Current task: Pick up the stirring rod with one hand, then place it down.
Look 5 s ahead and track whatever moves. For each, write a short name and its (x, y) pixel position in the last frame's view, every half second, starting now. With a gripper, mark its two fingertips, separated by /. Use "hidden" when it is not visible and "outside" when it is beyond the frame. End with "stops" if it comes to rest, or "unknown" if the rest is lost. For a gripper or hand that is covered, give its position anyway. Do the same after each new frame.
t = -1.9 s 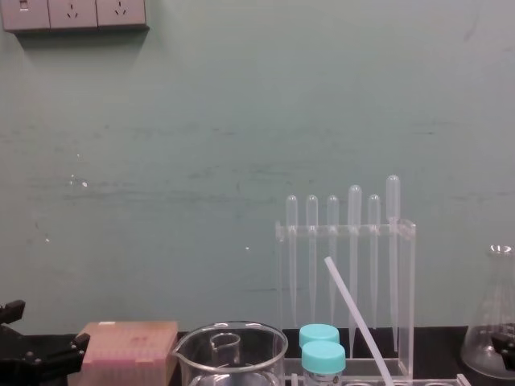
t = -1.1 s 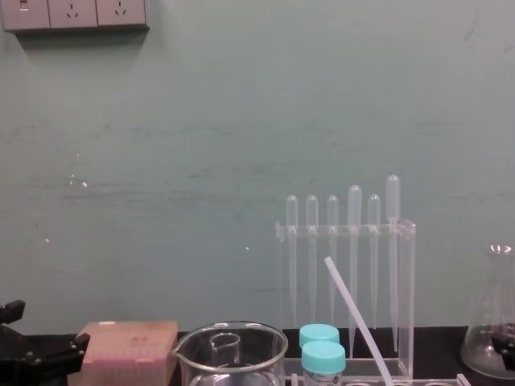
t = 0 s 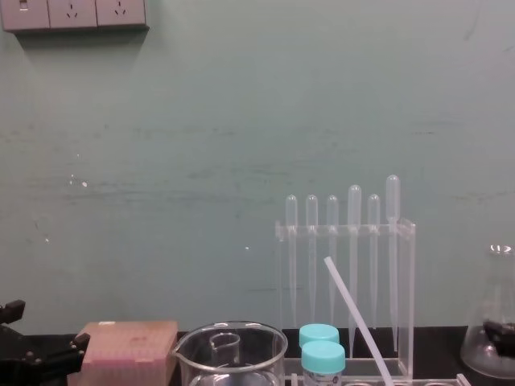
white plastic stirring rod: (381, 366) (381, 366) (381, 366) (381, 366) (381, 366) (381, 366) (383, 339) (394, 301) (413, 217) (429, 129) (433, 127)
right black gripper: (487, 330)/(513, 304) (389, 303)/(431, 289) (329, 303)/(374, 291) (313, 310)/(355, 297) (319, 308)/(350, 298) (330, 305)/(336, 302) (340, 275)/(346, 272) (363, 235)/(368, 232) (392, 151)/(398, 150) (413, 65)/(420, 64) (416, 63)/(423, 63)

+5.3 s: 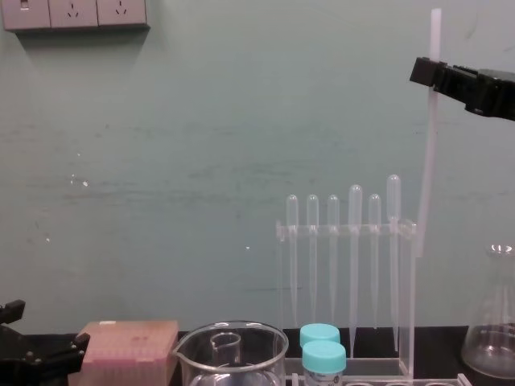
white plastic stirring rod: (430, 133) (429, 142) (426, 149) (423, 152) (422, 154) (421, 157) (419, 162) (416, 166) (413, 169) (410, 177) (405, 214)
right black gripper: (413, 70)/(419, 69) (410, 79)/(417, 78) (407, 87)/(414, 86) (404, 90)/(411, 88) (403, 92)/(409, 90) (402, 94)/(408, 93) (399, 100)/(406, 98) (397, 105)/(403, 104) (393, 108)/(400, 106) (389, 116)/(395, 114) (382, 154)/(388, 151)

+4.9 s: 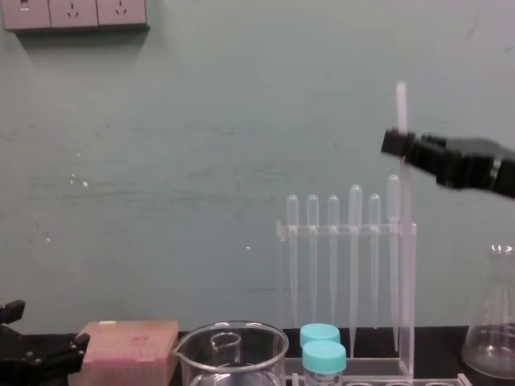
white plastic stirring rod: (406, 202) (401, 263) (397, 292) (393, 321) (393, 336) (394, 341) (398, 350) (403, 359) (408, 369) stops
right black gripper: (384, 142)/(390, 140) (374, 200)/(381, 197) (370, 229)/(376, 226) (365, 259)/(372, 255) (364, 273)/(372, 269) (366, 277)/(374, 273) (379, 283)/(399, 276) (395, 288)/(431, 279) (410, 294)/(462, 281) (513, 294)/(513, 282) outside

